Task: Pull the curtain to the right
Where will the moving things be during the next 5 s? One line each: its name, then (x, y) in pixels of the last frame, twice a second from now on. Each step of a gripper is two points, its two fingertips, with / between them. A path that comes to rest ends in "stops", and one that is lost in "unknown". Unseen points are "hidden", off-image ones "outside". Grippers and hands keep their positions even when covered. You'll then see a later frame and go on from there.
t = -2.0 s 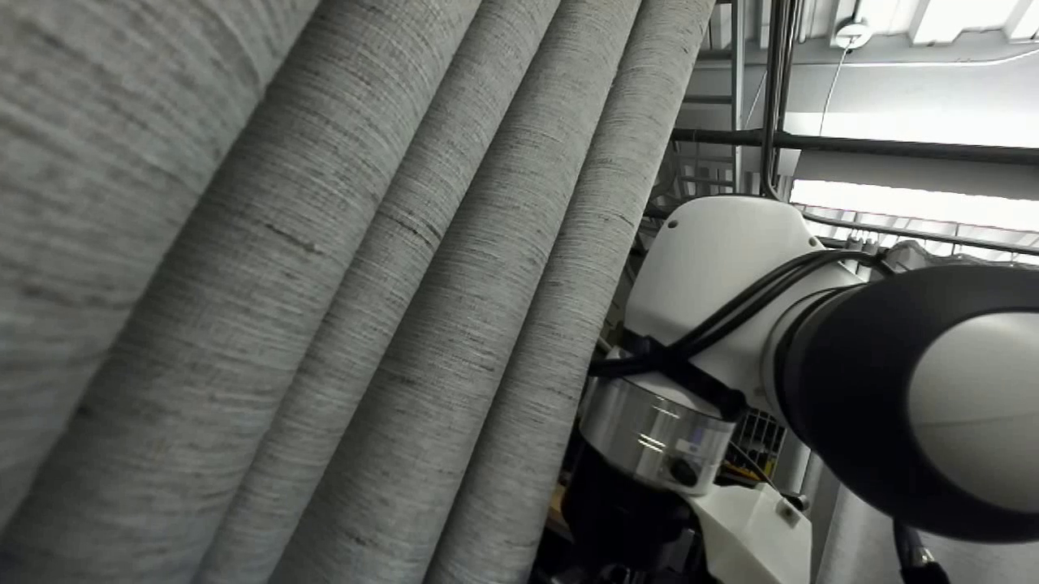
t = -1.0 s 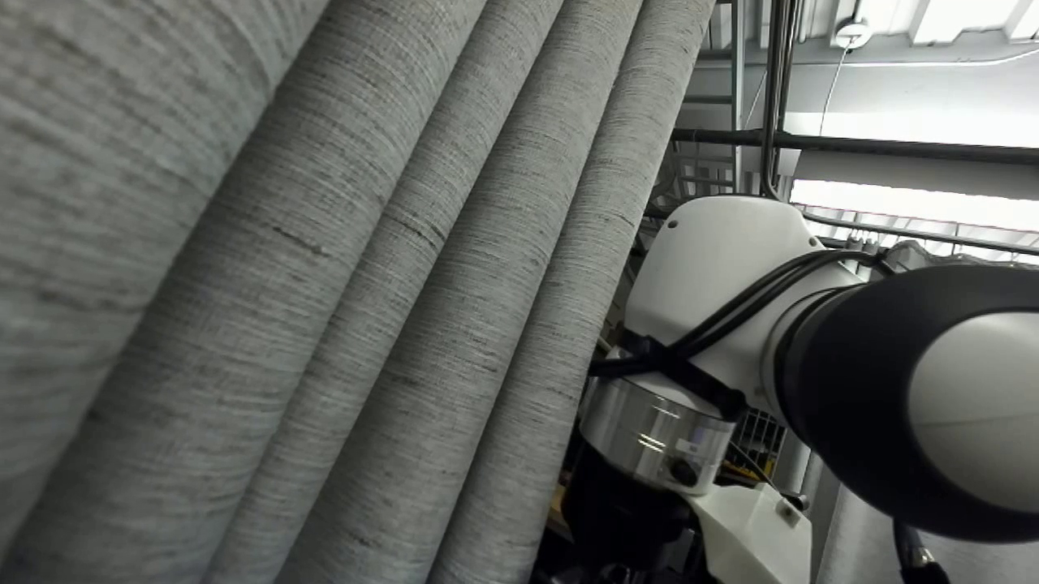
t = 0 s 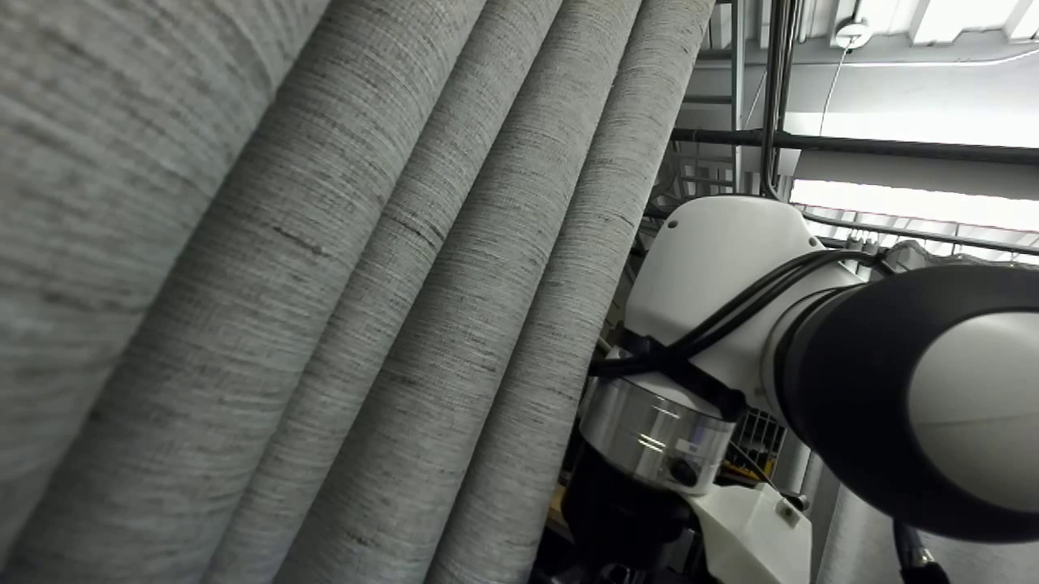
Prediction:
gripper: outside outside outside (533, 541)/(478, 542) (524, 460)/(483, 450) (531, 415)/(494, 402) (534, 379)/(500, 364) (534, 372)/(501, 356) (533, 374)/(500, 359) (525, 379)/(497, 367) (508, 385)/(499, 382)

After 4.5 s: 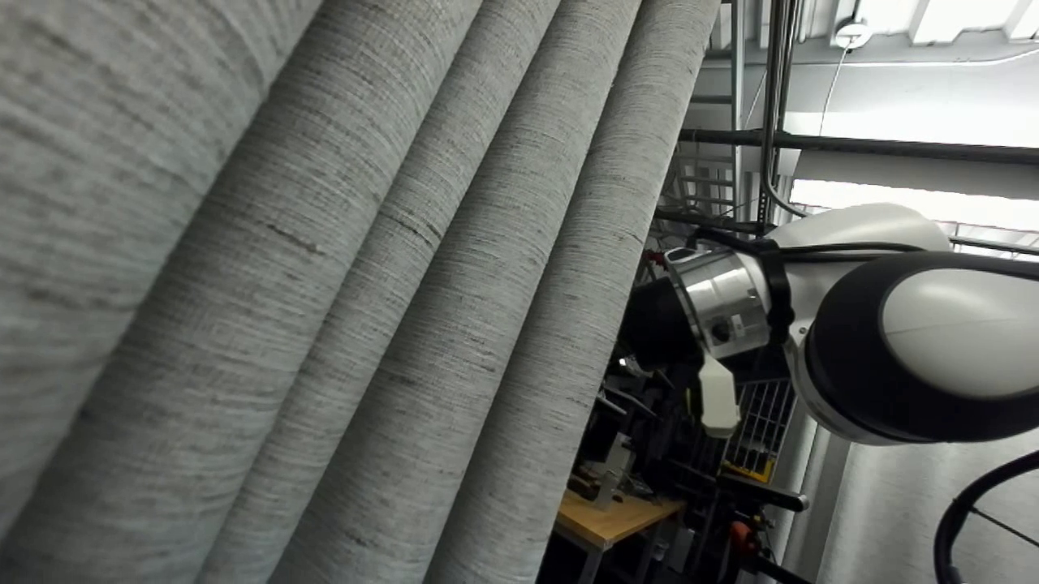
grey fabric curtain: (317, 277) (319, 278) (322, 279) (326, 279) (337, 280) (354, 283) (369, 285) (383, 287) (397, 289) stops
gripper: (524, 379)/(496, 368) (507, 387)/(500, 384) (516, 411)/(516, 411) (566, 423)/(565, 423) (614, 426)/(613, 426) (660, 422)/(659, 423) (708, 422)/(707, 422) (756, 423)/(755, 423) (797, 428)/(796, 428) stops

